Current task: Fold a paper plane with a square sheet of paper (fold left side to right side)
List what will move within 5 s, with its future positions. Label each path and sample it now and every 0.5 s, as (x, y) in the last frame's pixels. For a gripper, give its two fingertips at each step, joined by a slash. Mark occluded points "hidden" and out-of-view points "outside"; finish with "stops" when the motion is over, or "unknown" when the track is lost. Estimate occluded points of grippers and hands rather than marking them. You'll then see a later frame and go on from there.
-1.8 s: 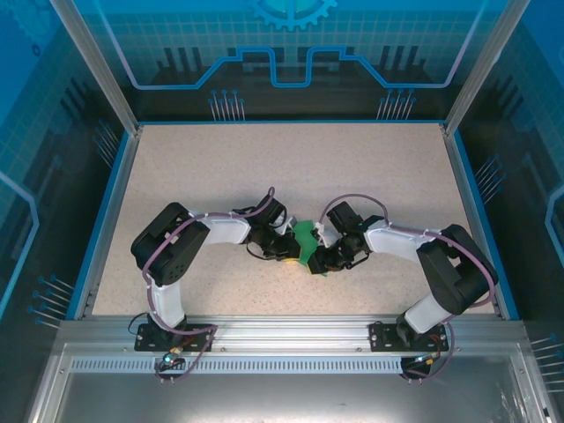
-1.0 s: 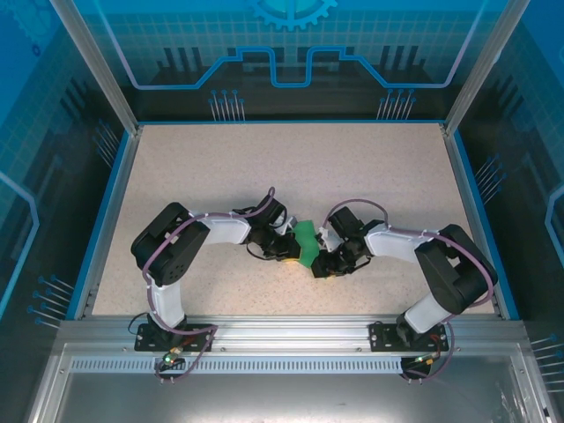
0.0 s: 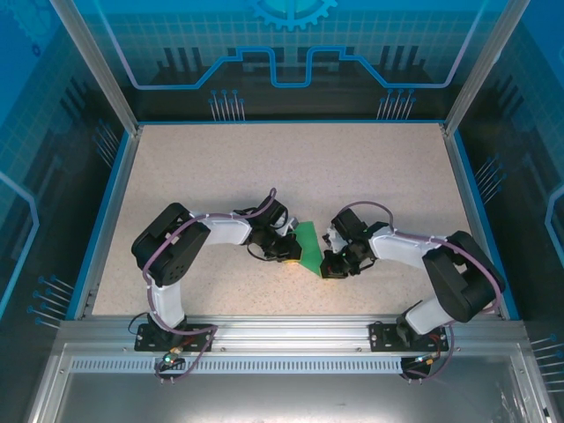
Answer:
robot's left gripper: (298, 260)/(300, 260) (301, 261)/(304, 261) (314, 271)/(315, 271) (312, 271)/(314, 271) (309, 268)/(311, 269) (287, 255)/(288, 255) (276, 251)/(279, 251) (265, 249)/(278, 246) (283, 257)/(294, 253) (293, 251)/(298, 249) (296, 248)/(300, 246)
robot's right gripper: (323, 277)/(323, 277) (324, 277)/(324, 277) (324, 277)/(324, 277) (324, 277)/(324, 277) (324, 277)/(324, 277) (324, 277)/(324, 277) (324, 277)/(324, 277) (324, 259)/(336, 258) (325, 255)/(337, 251) (318, 264)/(332, 256) (309, 269)/(322, 258)

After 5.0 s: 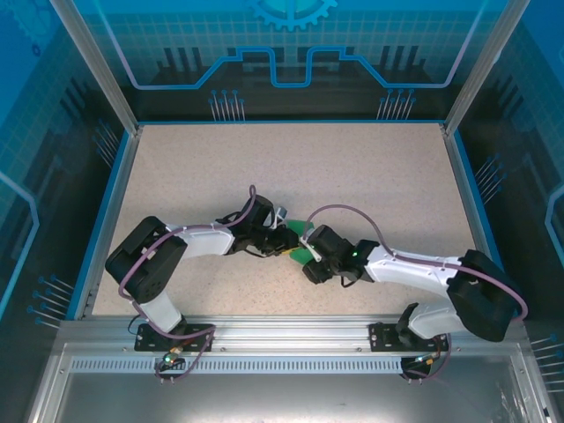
robot's left gripper: (296, 248)/(300, 246) (298, 245)/(302, 243) (281, 247)/(294, 241) (278, 247)/(288, 242) (292, 259)/(302, 255) (298, 260)/(308, 255) stops
robot's right gripper: (310, 269)/(322, 259) (311, 263)/(318, 257) (312, 260)/(313, 259) (314, 266)/(314, 266) (314, 267)/(314, 267) (314, 267)/(315, 267) (312, 266)/(315, 265) (312, 259)/(317, 258) (313, 265)/(316, 265) stops

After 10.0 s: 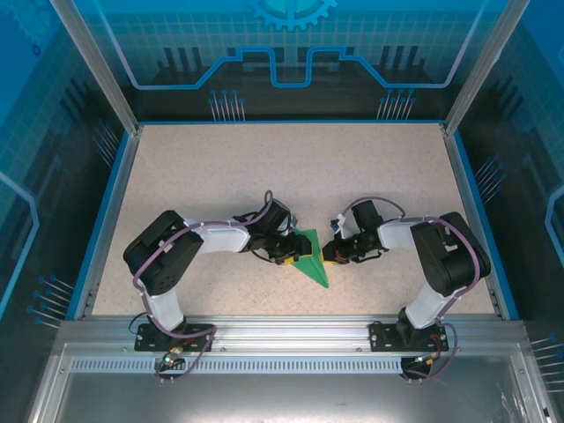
robot's left gripper: (297, 259)/(310, 254) (310, 246)/(316, 244) (311, 250)/(316, 248) (309, 252)/(314, 251) stops
robot's right gripper: (321, 259)/(321, 259) (320, 260)/(320, 260) (320, 260)/(320, 260) (320, 259)/(321, 260) (316, 254)/(320, 255) (310, 273)/(314, 274) (310, 277)/(315, 278) (312, 281)/(317, 282) (312, 283)/(317, 284) (317, 293)/(320, 293) (321, 275)/(321, 275)

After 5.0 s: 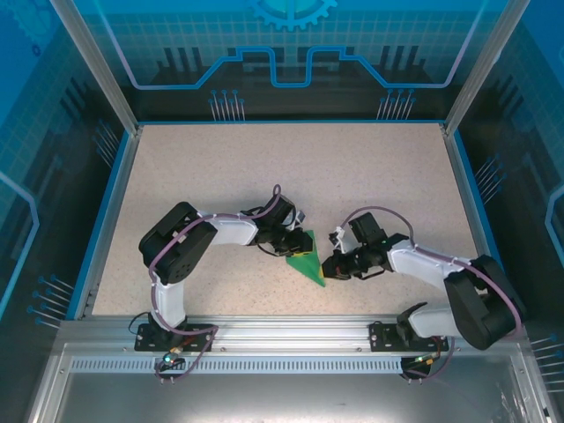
robot's left gripper: (306, 252)/(311, 251) (306, 252)/(311, 251) (306, 252)/(311, 251) (306, 253)/(311, 251) (304, 253)/(309, 251) (309, 251)/(314, 250) (310, 266)/(313, 265) (309, 267)/(311, 266) (302, 258)/(304, 258) (285, 238)/(287, 237) (273, 224)/(276, 224)

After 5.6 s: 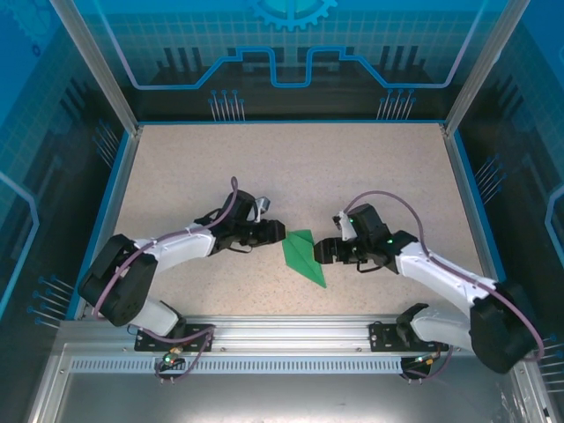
green folded paper: (301, 256) (301, 256) (302, 256) (304, 255) (307, 252) (312, 237) (317, 221) (319, 222) (324, 226) (323, 232) (316, 233)
robot's left gripper: (274, 237)/(285, 234) (288, 250)/(298, 247) (296, 247)/(305, 245) (291, 250)/(302, 246) (304, 244)/(308, 242) (312, 218)/(312, 218) (315, 207)/(315, 207) (318, 207)/(318, 207) (302, 211)/(313, 211) (254, 204)/(274, 206) (245, 210)/(267, 211)
robot's right gripper: (316, 254)/(335, 253) (330, 257)/(354, 258) (331, 259)/(355, 260) (332, 259)/(356, 261) (330, 262)/(353, 264) (330, 249)/(341, 255) (328, 243)/(329, 247) (323, 238)/(324, 238) (330, 239)/(331, 239) (337, 247)/(338, 247) (325, 244)/(327, 242)

